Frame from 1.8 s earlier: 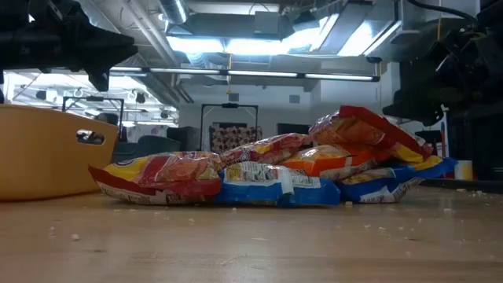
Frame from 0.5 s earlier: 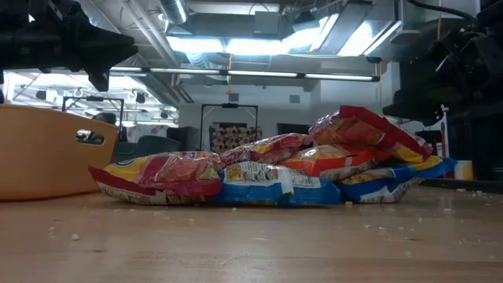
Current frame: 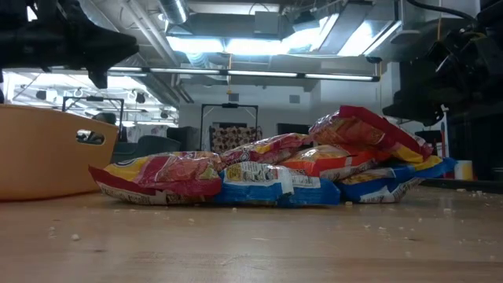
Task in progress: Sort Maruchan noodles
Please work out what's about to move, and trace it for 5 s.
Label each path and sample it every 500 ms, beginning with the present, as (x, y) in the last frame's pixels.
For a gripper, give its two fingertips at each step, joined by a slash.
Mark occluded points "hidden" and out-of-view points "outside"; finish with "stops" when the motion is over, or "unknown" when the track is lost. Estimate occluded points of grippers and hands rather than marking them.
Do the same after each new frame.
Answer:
robot's left gripper: (139, 48)/(137, 42) (137, 37)/(136, 30) (132, 26)/(131, 18) outside outside outside (306, 67)/(311, 34) (306, 120)/(318, 98) (310, 127)/(331, 89) (315, 140)/(337, 102) (318, 139)/(340, 101)
robot's right gripper: (394, 93)/(384, 109) (390, 65)/(380, 86) (389, 47)/(379, 76) (380, 61)/(378, 86) (380, 84)/(381, 103) (386, 109)/(387, 123) (387, 117)/(387, 130) (389, 122)/(388, 134) (389, 122)/(389, 135) (390, 127)/(389, 139) (391, 138)/(390, 149)

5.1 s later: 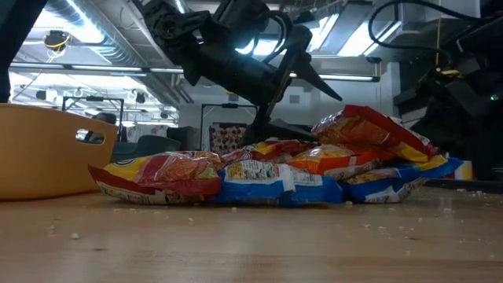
red and yellow noodle packet: (373, 134) (373, 134) (365, 130) (348, 126) (345, 128) (348, 124) (351, 118) hidden hidden hidden hidden
robot's left gripper: (318, 139)/(339, 101) (318, 139)/(339, 102) (318, 139)/(340, 102) (318, 140)/(340, 102) (321, 135)/(338, 105) (326, 127)/(339, 104) (329, 118)/(339, 94) outside outside outside outside
robot's right gripper: (392, 142)/(391, 151) (385, 142)/(381, 146) (365, 134)/(360, 137) (349, 128)/(345, 132) (340, 117)/(337, 119) (340, 114)/(337, 115) (357, 86)/(355, 89) (366, 88)/(365, 90) (367, 89)/(365, 93) stops

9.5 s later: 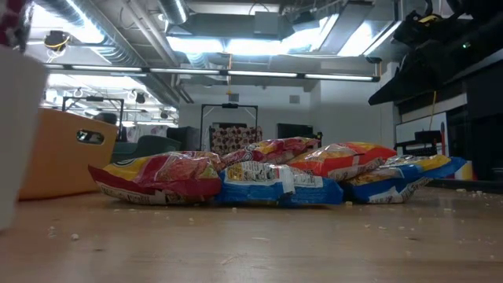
blue noodle packet: (277, 185) (277, 185) (277, 185) (277, 185) (277, 185) (277, 185) (277, 185) (277, 185) (277, 185) (284, 186) (293, 187)
white plastic bin: (16, 130) (20, 129) (25, 129) (28, 128) hidden hidden hidden hidden hidden hidden hidden
robot's left gripper: outside outside outside outside outside outside outside (197, 51)/(205, 41) (229, 115)/(237, 103) (238, 167)/(248, 151) (244, 173)/(254, 152)
robot's right gripper: (370, 97)/(369, 99) (370, 97)/(369, 99) (370, 97)/(369, 99) (370, 97)/(369, 99) (370, 97)/(369, 99) (370, 97)/(369, 99) (370, 97)/(369, 99) (370, 94)/(370, 101) (366, 108)/(366, 113) (362, 114)/(361, 119) (348, 77)/(339, 90)

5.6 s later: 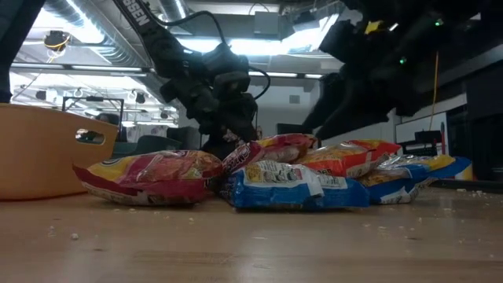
red and yellow noodle packet: (268, 153) (267, 153) (265, 153) (260, 154) (255, 154) (244, 156) (238, 151) (241, 142) (253, 101) (275, 73) (293, 63)
red and yellow noodle packet: (151, 178) (151, 178) (148, 178) (146, 178) (144, 178) (135, 178) stops
blue noodle packet: (293, 187) (293, 187) (289, 186) (285, 186) (280, 185) (266, 185) (262, 184) stops
orange noodle packet: (346, 160) (346, 160) (338, 167) (335, 169) (332, 170) (325, 175) (320, 175) stops
robot's left gripper: (249, 169)/(258, 146) (251, 169)/(260, 147) (252, 168)/(261, 146) (254, 166)/(263, 144) (255, 166)/(264, 144) (258, 165)/(267, 142) (259, 164)/(269, 142) (256, 145)/(267, 118) (253, 110)/(261, 81) (269, 90)/(275, 64) (270, 85)/(275, 60)
robot's right gripper: (313, 134)/(301, 126) (307, 142)/(289, 125) (294, 157)/(275, 134) (290, 154)/(269, 128) (276, 159)/(258, 130) (258, 170)/(240, 140) (251, 160)/(245, 149) (255, 153)/(251, 144) (261, 81)/(259, 74) (294, 64)/(291, 57) (307, 56)/(305, 47)

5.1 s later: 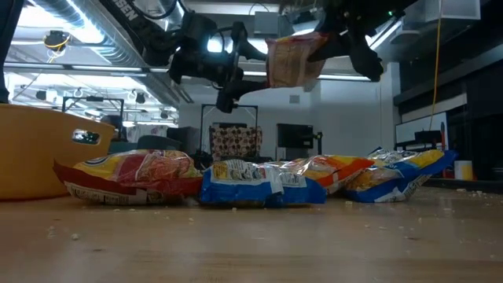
red and yellow noodle packet: (296, 61) (306, 53) (299, 52) (296, 53) (288, 48) (288, 47) (284, 47) (284, 46) (281, 47) (267, 8) hidden
robot's left gripper: (270, 84)/(275, 60) (273, 83)/(277, 59) (282, 70)/(283, 45) (288, 66)/(289, 41) (293, 55)/(295, 29) (294, 52)/(295, 32) (292, 55)/(293, 36) (289, 56)/(290, 37) (287, 55)/(287, 40) outside outside
robot's right gripper: (308, 54)/(306, 46) (320, 48)/(318, 39) (310, 48)/(309, 40) (304, 49)/(304, 40) (298, 46)/(297, 38) (298, 45)/(297, 37) (296, 50)/(294, 35) (299, 54)/(296, 30) (309, 49)/(309, 27) (341, 58)/(339, 40) (341, 63)/(337, 50)

